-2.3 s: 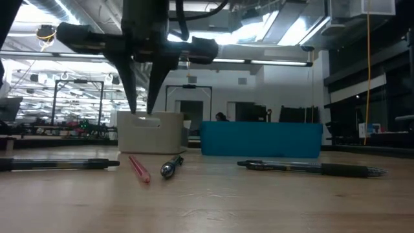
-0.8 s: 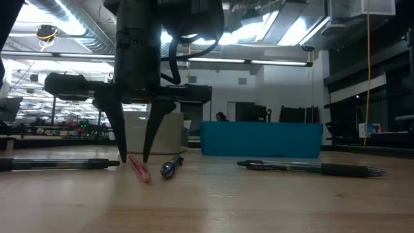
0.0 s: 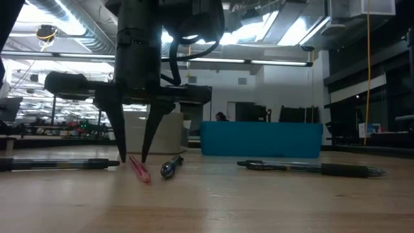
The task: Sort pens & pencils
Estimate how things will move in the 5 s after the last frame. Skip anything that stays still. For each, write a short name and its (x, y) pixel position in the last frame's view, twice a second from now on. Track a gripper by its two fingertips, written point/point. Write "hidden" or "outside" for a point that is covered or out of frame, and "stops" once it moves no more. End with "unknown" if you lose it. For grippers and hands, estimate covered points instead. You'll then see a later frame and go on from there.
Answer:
pink mechanical pencil: (139, 169) (139, 169) (138, 169) (149, 136) (145, 74) (150, 74) (152, 85) (170, 90) (207, 100) (222, 107) (248, 100)
robot's left gripper: (125, 160)/(141, 160) (127, 167)/(137, 167) (134, 167)/(137, 167) (153, 134)/(156, 134) (149, 74)/(152, 74) (159, 78)/(161, 78) (168, 88)/(169, 89) (181, 92)/(182, 92) (220, 94)/(221, 94) (238, 101)/(239, 101) (262, 91)/(263, 90)

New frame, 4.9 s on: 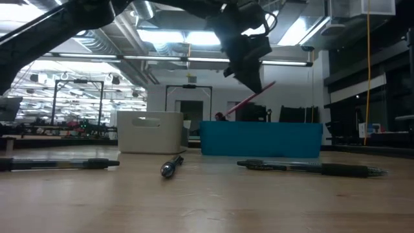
pink mechanical pencil: (248, 100) (248, 99) (249, 97) (250, 86) (248, 71) (246, 55) (245, 36) (241, 28) (237, 23) (235, 20) (236, 17)
robot's left gripper: (261, 92)/(261, 92) (263, 90)/(264, 90) (261, 91)/(262, 91) (262, 74)/(263, 73) (256, 66)/(257, 66) (253, 48)/(254, 47) (254, 28)/(255, 27) (249, 20)/(250, 19) (252, 14)/(254, 13) (242, 8)/(244, 7) (246, 6)/(248, 5)
robot's right gripper: outside outside outside outside outside (314, 11)/(316, 12) (292, 29)/(294, 31) (279, 16)/(281, 19) (266, 16)/(269, 20) (265, 12)/(266, 17) (265, 8)/(266, 14)

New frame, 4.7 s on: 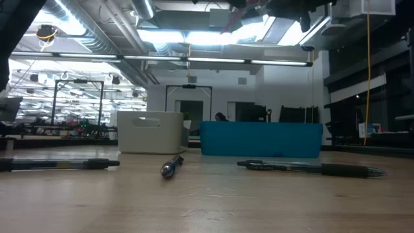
pink mechanical pencil: (234, 19) (237, 16) (239, 15) (239, 15) (240, 15) (242, 15) (245, 18) (245, 18) (245, 19) (247, 22) (257, 43)
robot's left gripper: (243, 8)/(244, 7) (246, 6)/(248, 5) (247, 5)/(249, 4) (248, 5)/(249, 4) (248, 5)/(250, 4) (248, 5)/(250, 4) (249, 4)/(251, 3) (249, 5)/(250, 4) (249, 5)/(250, 4) (246, 7)/(248, 6) (221, 27)/(223, 27)
robot's right gripper: (266, 9)/(267, 14) (264, 6)/(265, 12) (256, 7)/(256, 13) outside/(255, 6) outside/(255, 2) outside outside/(246, 4) outside/(246, 3) outside/(246, 1) (248, 3)/(248, 4) (255, 31)/(255, 32)

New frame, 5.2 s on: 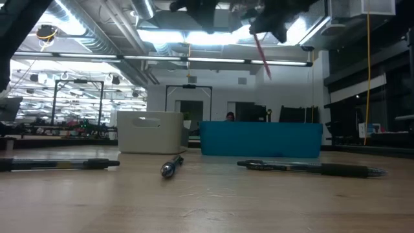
pink mechanical pencil: (260, 50) (262, 56) (267, 70) (261, 91) (258, 104) (256, 115) (254, 126) (257, 134) hidden hidden hidden
robot's left gripper: (210, 34)/(211, 34) (184, 40)/(186, 40) (167, 34)/(168, 35) (162, 32)/(163, 33) (159, 31)/(160, 32) (158, 32)/(159, 32) (158, 32)/(159, 32) (158, 32)/(159, 32) (158, 32)/(159, 32) (158, 32)/(159, 33) (165, 32)/(166, 33)
robot's right gripper: (248, 31)/(248, 32) (245, 40)/(245, 41) (249, 53)/(249, 53) (243, 85)/(243, 85) (236, 104)/(236, 104) (233, 117)/(233, 116) (232, 123)/(233, 123) (233, 135)/(233, 135) (232, 135)/(232, 134) (241, 107)/(242, 106) (321, 29)/(320, 32)

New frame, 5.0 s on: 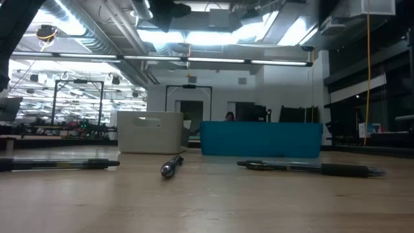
robot's left gripper: (165, 32)/(166, 33) (198, 10)/(199, 10) outside outside (193, 10)/(195, 10) (201, 31)/(203, 31) (204, 43)/(205, 43) (204, 42)/(205, 42) (203, 40)/(205, 40) stops
robot's right gripper: (321, 29)/(320, 32) outside outside outside outside outside outside outside outside outside (408, 135)/(401, 134)

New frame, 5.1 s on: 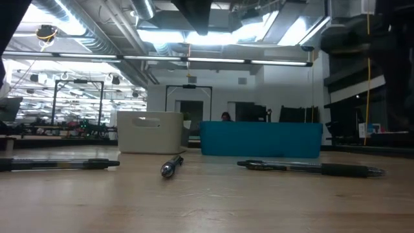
black pen: (405, 126) (373, 85) (330, 43) (300, 19) (290, 10) (280, 4) (226, 3) (192, 6) (187, 9) (176, 3) hidden
robot's left gripper: (202, 34)/(204, 34) (192, 22)/(194, 22) (193, 15)/(195, 15) (184, 33)/(186, 34) outside outside outside outside outside outside outside
robot's right gripper: (407, 126)/(400, 125) (389, 94)/(383, 93) (319, 41)/(316, 40) outside (277, 1)/outside outside outside outside outside outside outside

